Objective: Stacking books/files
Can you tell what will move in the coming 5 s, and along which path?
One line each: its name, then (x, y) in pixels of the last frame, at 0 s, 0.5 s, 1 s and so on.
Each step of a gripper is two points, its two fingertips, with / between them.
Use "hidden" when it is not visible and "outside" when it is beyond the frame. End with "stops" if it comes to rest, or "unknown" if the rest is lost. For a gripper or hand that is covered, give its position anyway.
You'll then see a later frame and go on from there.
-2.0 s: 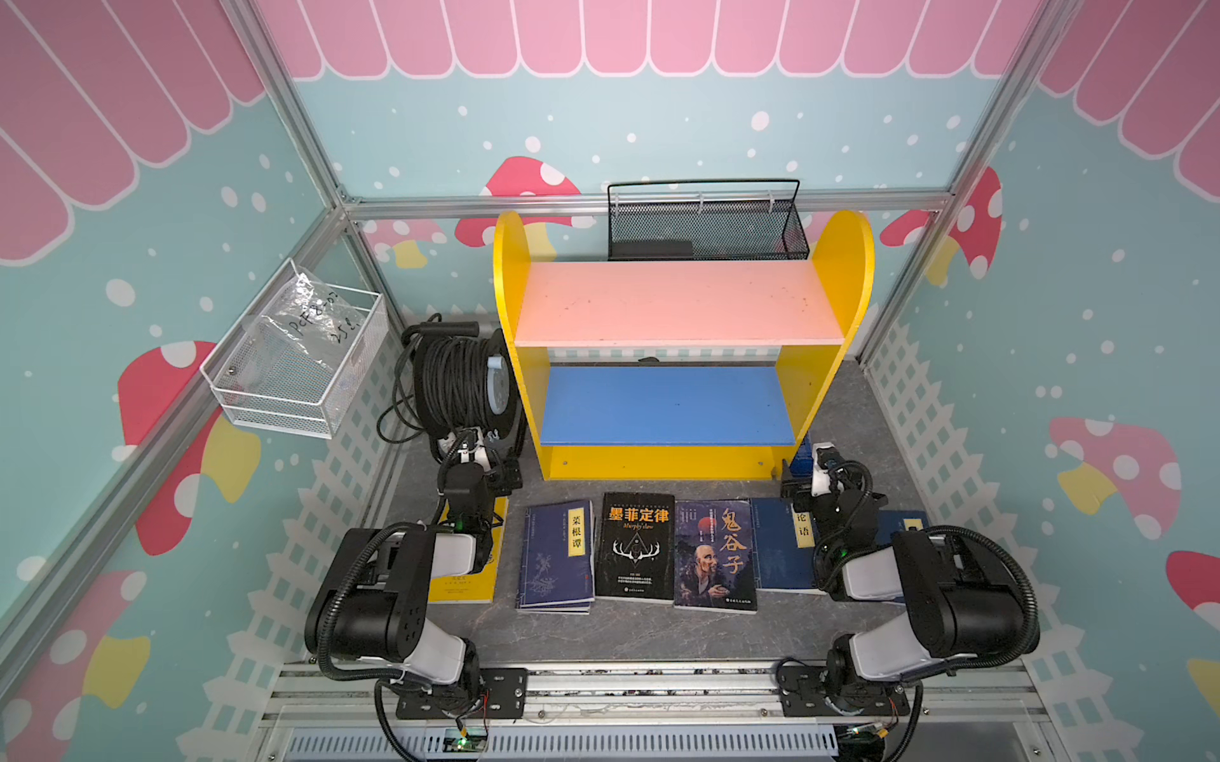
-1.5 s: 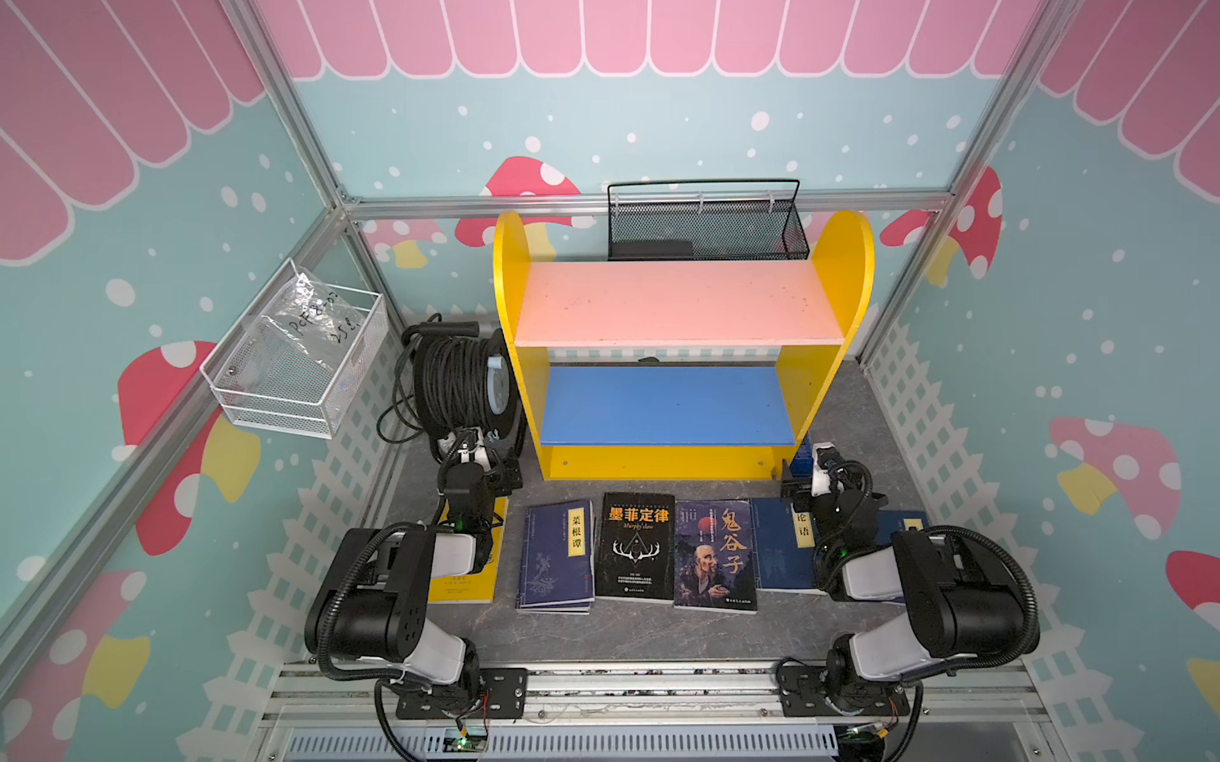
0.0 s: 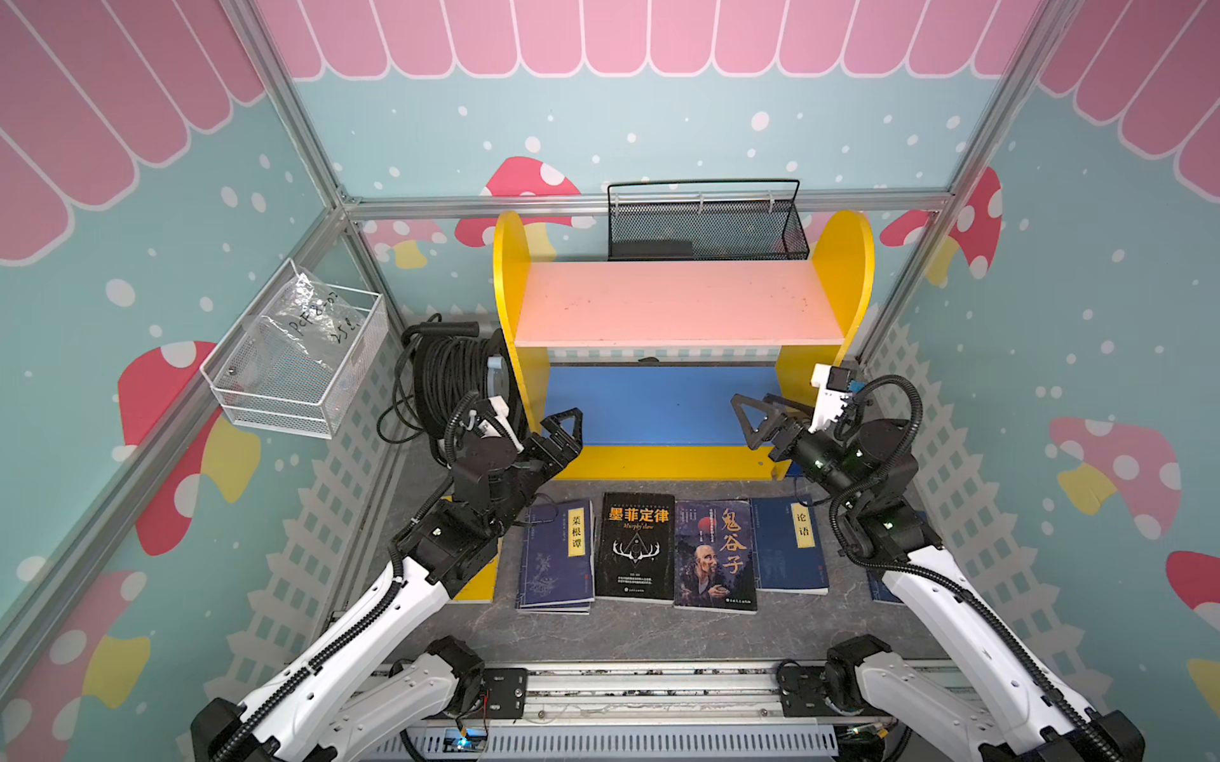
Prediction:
robot's left gripper: (547, 438)/(580, 413) (557, 438)/(583, 413) (529, 472)/(574, 450) (518, 521)/(567, 506) (509, 545)/(551, 517) (513, 547)/(553, 519) (479, 549)/(515, 513) (404, 560)/(430, 512) (409, 537)/(435, 494) (429, 570)/(451, 524) (410, 579)/(433, 531)
robot's right gripper: (735, 397)/(764, 397) (712, 388)/(735, 382) (708, 384)/(746, 393) (646, 422)/(692, 423) (626, 427)/(670, 424) (613, 453)/(655, 450) (589, 481)/(632, 479) (518, 477)/(562, 473) (469, 503)/(514, 503) (469, 523)/(514, 527) (461, 526)/(503, 530)

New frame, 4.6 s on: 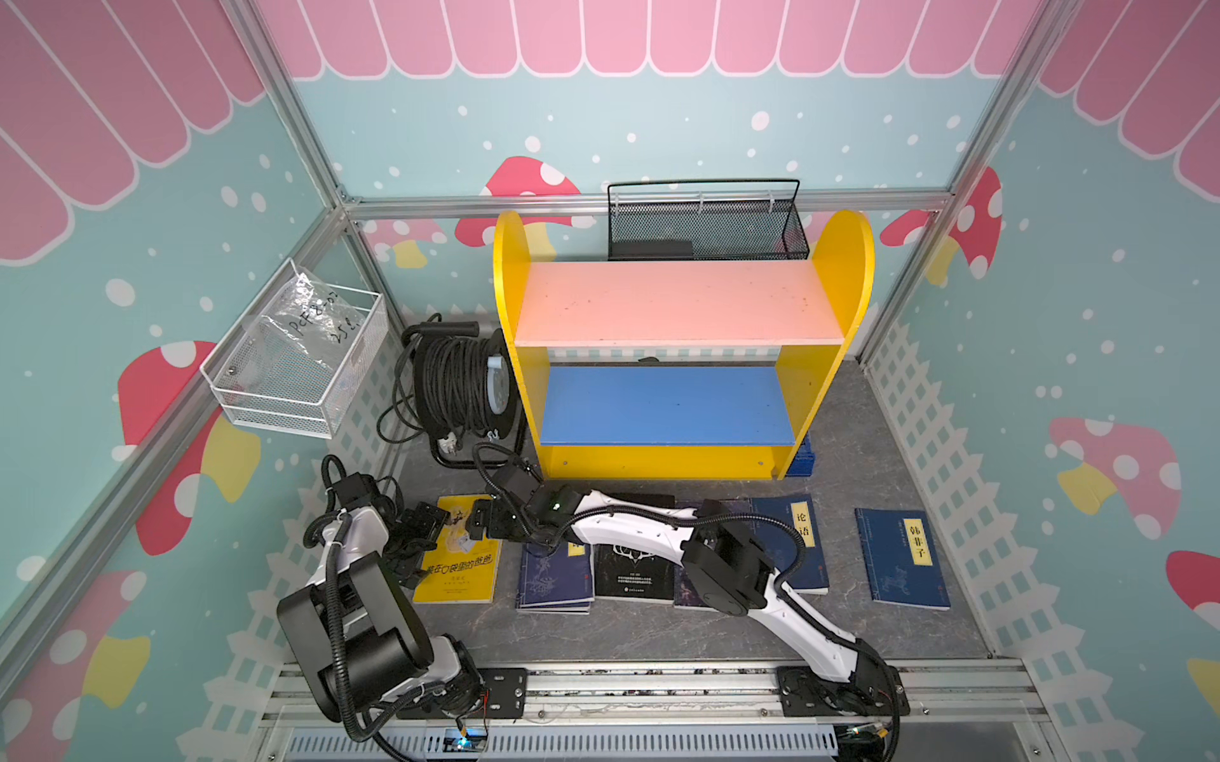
yellow cartoon book: (461, 547) (461, 547) (473, 544) (492, 538) (500, 533) (491, 530) (484, 532) (483, 532) (494, 517) (514, 494) (535, 476)
navy book with yellow label: (557, 551) (557, 551) (565, 547) (586, 543) (599, 543) stops
navy book with yellow label: (555, 560) (555, 560) (559, 559) (576, 556) (587, 554) stops
black book with antlers: (635, 545) (635, 545) (641, 544) (658, 543) (669, 541) stops
purple book with portrait: (715, 554) (715, 554) (717, 554) (729, 552) (740, 551) stops
blue book with yellow label: (787, 543) (787, 543) (789, 543) (800, 541) (812, 541) stops
robot's left gripper: (426, 571)/(448, 524) (414, 578)/(436, 530) (435, 563)/(451, 516) (461, 566)/(470, 520) (472, 561)/(482, 517) (482, 541)/(486, 505) (479, 542)/(482, 527) (474, 555)/(476, 549) (463, 524)/(465, 518) (489, 506)/(492, 501) (518, 493)/(522, 490)
robot's right gripper: (467, 524)/(511, 528) (460, 526)/(502, 531) (468, 521)/(509, 529) (481, 506)/(520, 515) (482, 501)/(520, 510) (473, 512)/(511, 521) (471, 514)/(509, 523) (470, 512)/(508, 522) (465, 475)/(504, 480) (501, 412)/(545, 413) (592, 438)/(638, 437)

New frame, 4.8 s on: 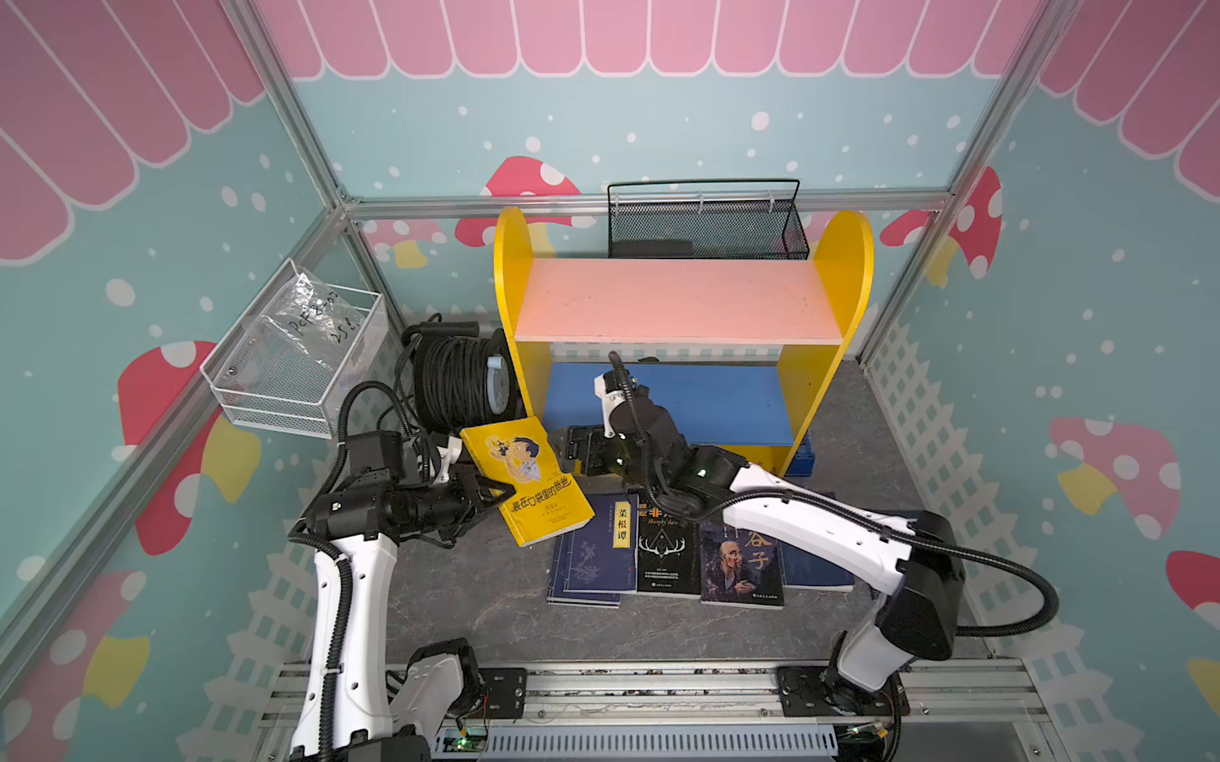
yellow cartoon book: (526, 480) (547, 471) (505, 370) (513, 267) (559, 225) (585, 328) (612, 431) (615, 431) (620, 433) stops
robot's left gripper: (509, 495)/(512, 491) (528, 491)/(532, 489) (492, 408)/(497, 409) (508, 314)/(515, 314) (551, 279)/(559, 280) (524, 316)/(532, 317) (589, 451)/(593, 451) stops
robot's right gripper: (551, 435)/(597, 431) (623, 444)/(669, 448) (644, 430)/(690, 438) (655, 429)/(701, 438) (661, 414)/(711, 421) (693, 399)/(743, 407) (696, 390)/(745, 384) (687, 430)/(723, 420) (680, 469)/(687, 455) (670, 476)/(667, 466) (669, 479)/(662, 474)

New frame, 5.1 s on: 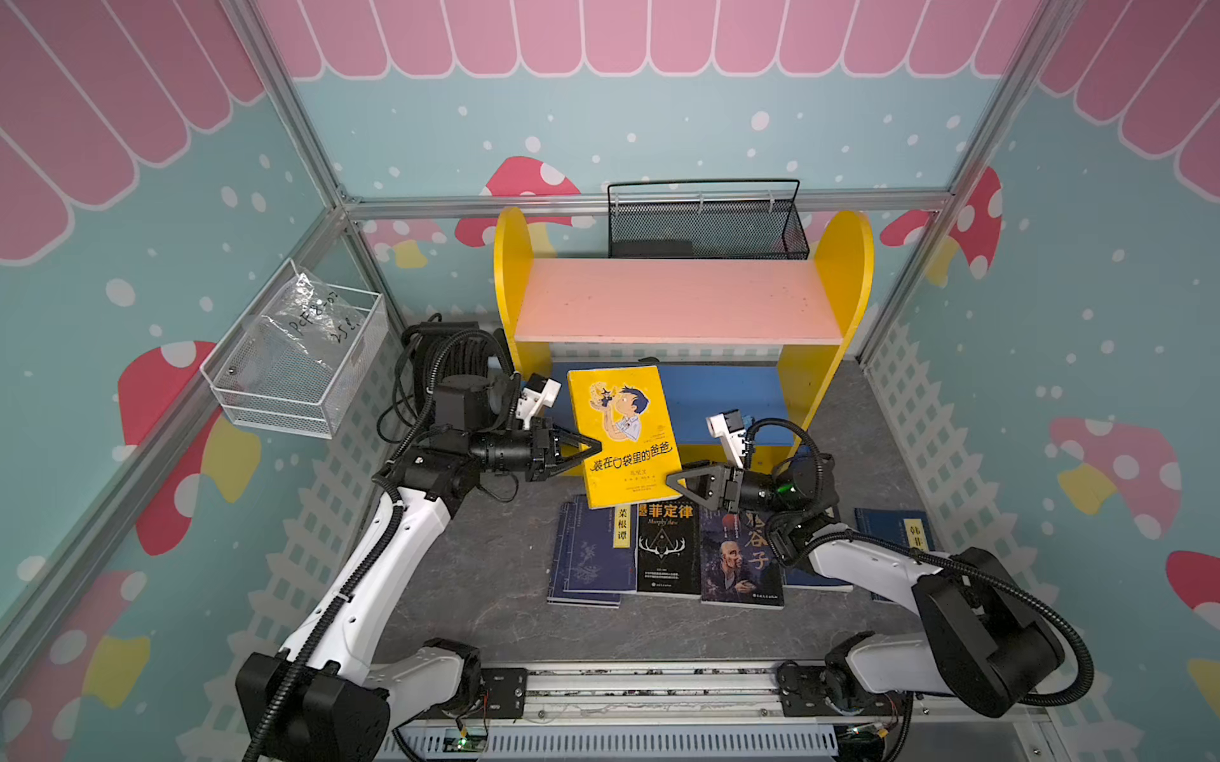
yellow cartoon book: (625, 436) (627, 436) (589, 401) (546, 317) (545, 250) (554, 234) (546, 227) (524, 224) (517, 228) (522, 234) (526, 240)
robot's left gripper: (597, 451)/(599, 448) (601, 450)/(603, 448) (580, 433)/(585, 433) (523, 353)/(529, 353) (543, 297)/(550, 297) (543, 285)/(551, 284) (541, 280)/(548, 279) (520, 268)/(527, 266) (513, 274)/(520, 272) (511, 280)/(519, 278) (489, 291)/(522, 283)
robot's right gripper: (667, 478)/(662, 474) (662, 475)/(659, 475) (663, 452)/(657, 451) (668, 387)/(674, 379) (657, 365)/(670, 356) (654, 343)/(678, 331) (659, 317)/(697, 296) (614, 262)/(650, 253) (567, 266)/(601, 253) (550, 274)/(585, 259) (546, 273)/(583, 259)

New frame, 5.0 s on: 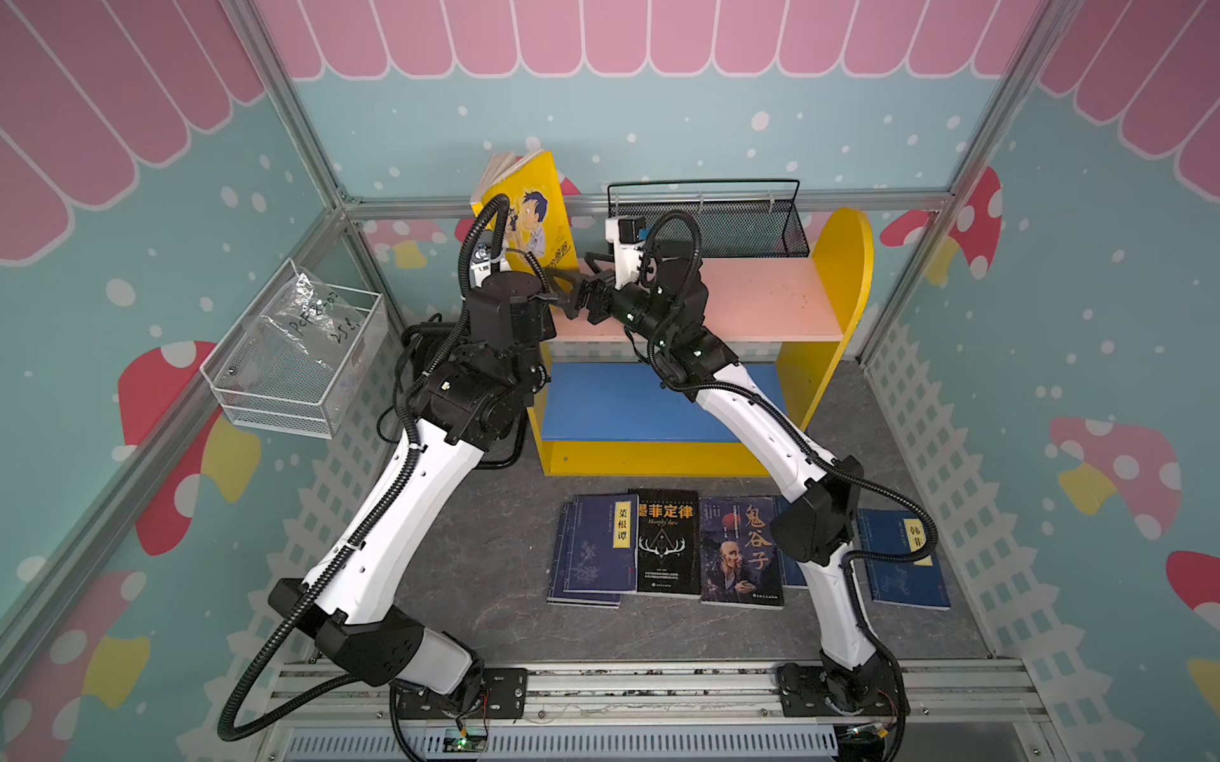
navy book with yellow label: (600, 543) (600, 543) (600, 543) (600, 543) (600, 543) (600, 543) (600, 543) (600, 543) (596, 543) (576, 546) (568, 547)
robot's left gripper: (489, 291)/(522, 283) (463, 296)/(508, 282) (391, 285)/(450, 258) (400, 285)/(461, 259) (459, 278)/(527, 267) (577, 387)/(627, 385) (625, 516)/(672, 518) (650, 522)/(698, 519) (647, 536)/(694, 530) (613, 538)/(660, 530) (627, 531)/(674, 528)
robot's right gripper: (546, 273)/(583, 259) (541, 272)/(578, 259) (540, 272)/(578, 258) (543, 283)/(584, 264) (605, 280)/(657, 256) (700, 343)/(759, 329) (716, 471)/(766, 465) (721, 497)/(771, 504) (719, 512)/(768, 522) (703, 513)/(749, 520) (698, 516)/(744, 521)

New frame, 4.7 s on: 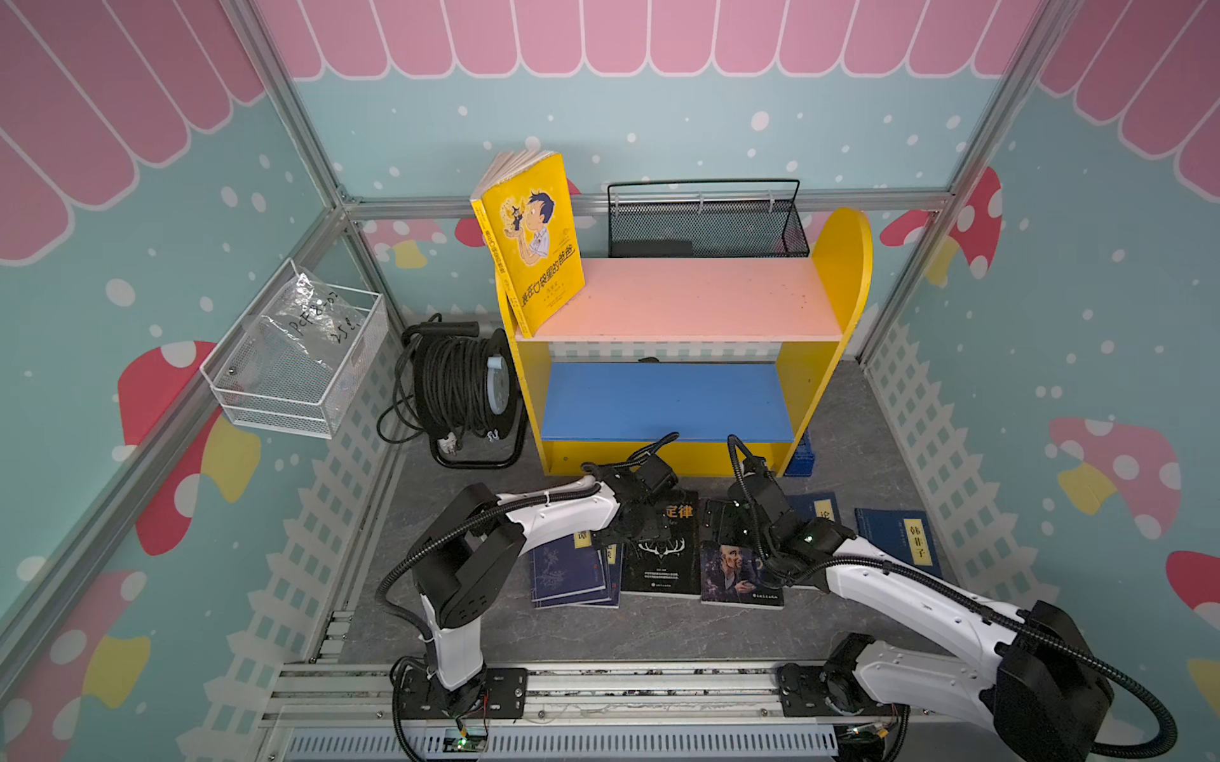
black book with antlers: (661, 541) (661, 541) (661, 541) (661, 541) (663, 541) (679, 545) (677, 547) (678, 548) (680, 548) (693, 546) (704, 541)
purple book with portrait: (740, 551) (740, 551) (740, 551) (740, 551) (743, 551) (761, 554) (766, 560) (766, 561) (766, 562) (774, 555) (784, 549)
blue book with yellow label: (812, 541) (812, 541) (812, 541) (812, 541) (816, 541) (831, 543) (841, 547) (841, 547) (841, 547) (849, 544) (860, 543)
blue book with yellow label: (902, 556) (902, 556) (902, 556) (902, 556) (902, 556) (902, 556) (911, 560) (911, 560) (911, 560) (917, 559) (926, 559)
robot's left gripper: (612, 538)/(658, 531) (636, 513)/(683, 509) (626, 508)/(671, 507) (629, 507)/(673, 507) (634, 508)/(670, 505) (650, 508)/(680, 494) (691, 479)/(714, 465) (654, 510)/(689, 499) (644, 534)/(684, 526) (659, 535)/(693, 525) (684, 521)/(705, 499)
robot's right gripper: (699, 512)/(745, 518) (698, 524)/(743, 527) (688, 540)/(730, 537) (668, 539)/(708, 532) (662, 534)/(700, 526) (667, 534)/(704, 526) (674, 548)/(712, 541) (698, 539)/(743, 539) (709, 547)/(756, 550) (704, 535)/(751, 538) (704, 527)/(749, 530)

